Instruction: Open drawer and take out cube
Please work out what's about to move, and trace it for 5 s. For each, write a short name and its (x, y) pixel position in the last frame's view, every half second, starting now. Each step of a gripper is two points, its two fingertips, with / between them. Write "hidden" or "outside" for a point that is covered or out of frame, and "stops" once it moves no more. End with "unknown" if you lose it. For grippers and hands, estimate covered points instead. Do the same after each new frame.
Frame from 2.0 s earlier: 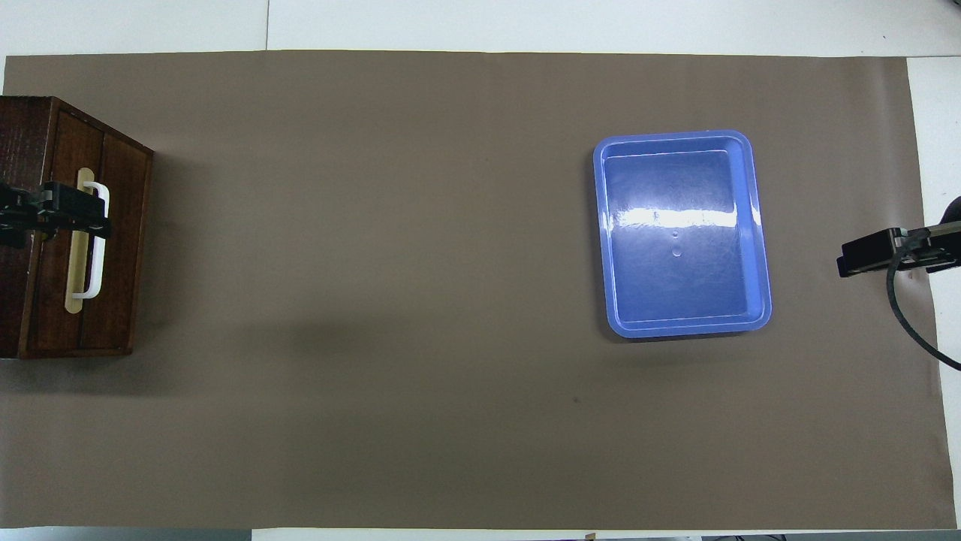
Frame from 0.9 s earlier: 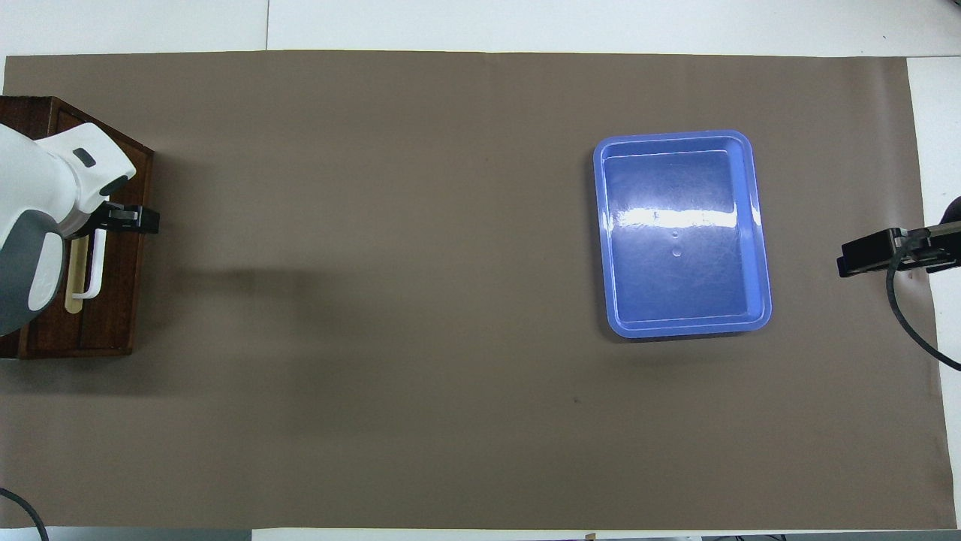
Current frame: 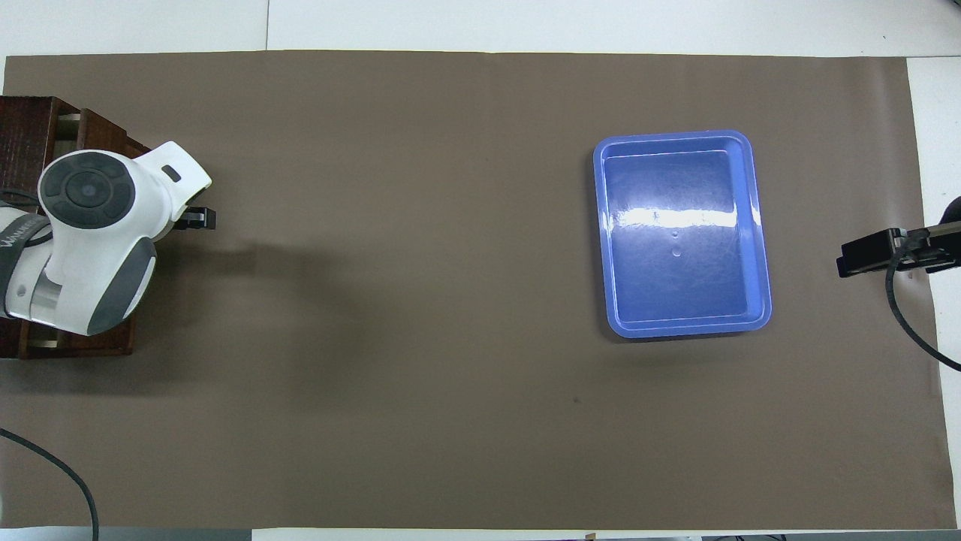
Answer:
wooden drawer with white handle: (36, 231) (102, 236) (119, 236) stops
yellow cube: hidden hidden hidden (138, 252) (138, 252) (138, 252) (138, 252) (134, 248) (148, 237) (241, 235) (332, 283)
robot's left gripper: (193, 219)/(127, 215) (258, 222)/(195, 219) (276, 225)/(213, 224) (213, 174)/(139, 182) (109, 178)/(40, 208) (92, 185)/(72, 247) (110, 211)/(106, 273) (119, 232)/(117, 271) (85, 207)/(86, 246) (202, 206)/(205, 247) (306, 266)/(310, 304)
robot's right gripper: (927, 263)/(845, 267) (927, 263)/(845, 267) (928, 263)/(846, 267) (910, 259)/(842, 290) (800, 286)/(762, 338) (653, 306)/(640, 375) (537, 313)/(546, 384) (474, 303)/(487, 370) (437, 306)/(448, 373) (396, 270)/(402, 338) (383, 258)/(388, 323)

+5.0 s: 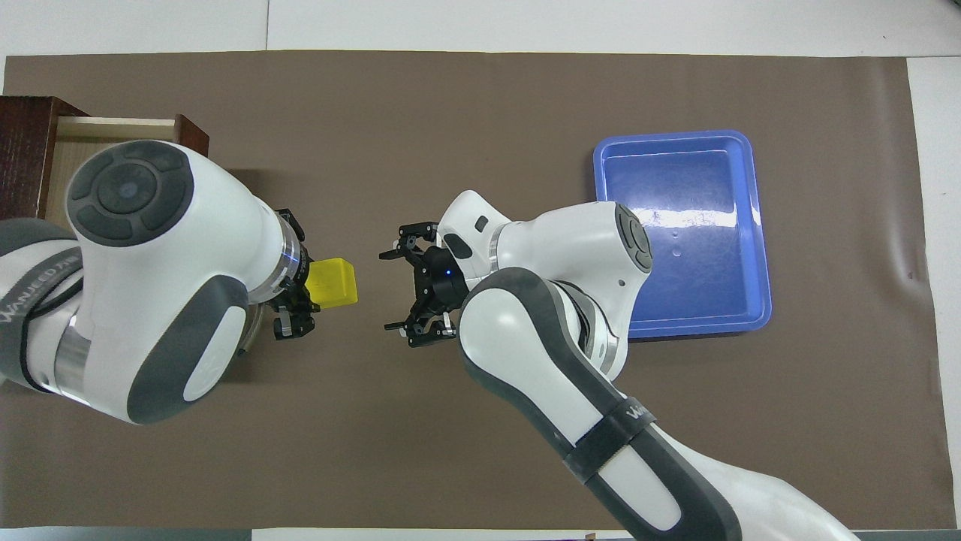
yellow cube: (330, 283) (362, 299) (362, 298) (363, 299) (362, 296) (403, 275) (518, 234) (556, 247) (594, 260) (633, 273) (659, 280)
robot's left gripper: (304, 264)/(308, 302) (336, 283)/(341, 321) (335, 282)/(341, 320) (337, 283)/(342, 321) (297, 252)/(303, 318) (231, 227)/(225, 289) (189, 210)/(175, 270) (186, 210)/(173, 270) (186, 210)/(173, 270) (186, 210)/(173, 270) (197, 200)/(184, 261)
robot's right gripper: (383, 259)/(389, 324) (362, 262)/(369, 328) (352, 275)/(359, 332) (352, 283)/(356, 321) (354, 281)/(358, 319) (390, 260)/(394, 298) (513, 217)/(518, 253) (617, 214)/(621, 247) (655, 254)/(660, 285) (647, 266)/(650, 297) (648, 257)/(654, 308)

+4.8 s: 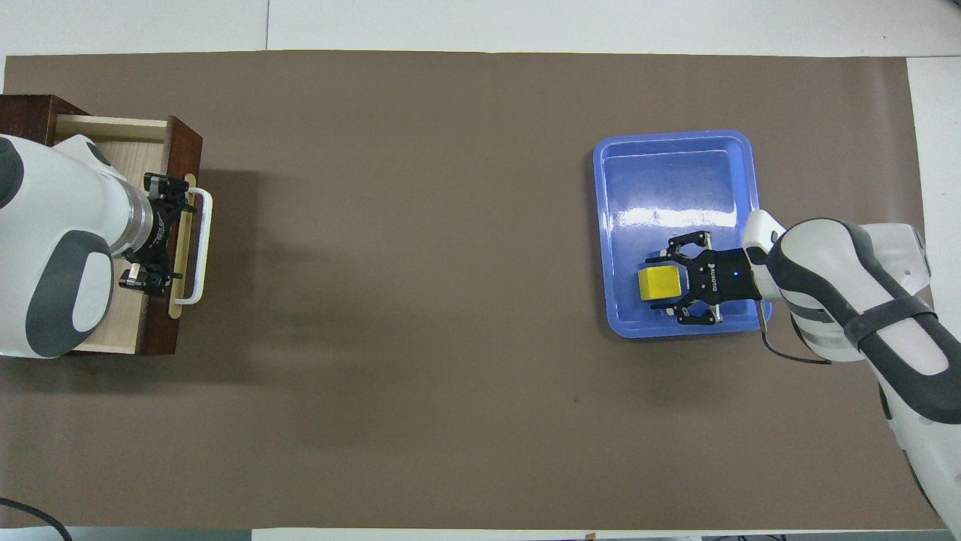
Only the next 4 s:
wooden drawer with white handle: (111, 236) (111, 236) (105, 236) (58, 234) (20, 232) stops
robot's left gripper: (187, 210)/(174, 270) (219, 188)/(206, 250) (175, 186)/(165, 248) (122, 183)/(119, 246) (55, 186)/(56, 249) (102, 184)/(81, 248) (106, 223)/(34, 262) (117, 244)/(40, 262) (112, 252)/(34, 262)
robot's right gripper: (646, 263)/(650, 303) (650, 247)/(654, 299) (653, 214)/(652, 272) (702, 201)/(695, 262) (802, 206)/(763, 260) (870, 251)/(795, 271) (892, 251)/(811, 262) (899, 249)/(820, 256) (901, 249)/(822, 255)

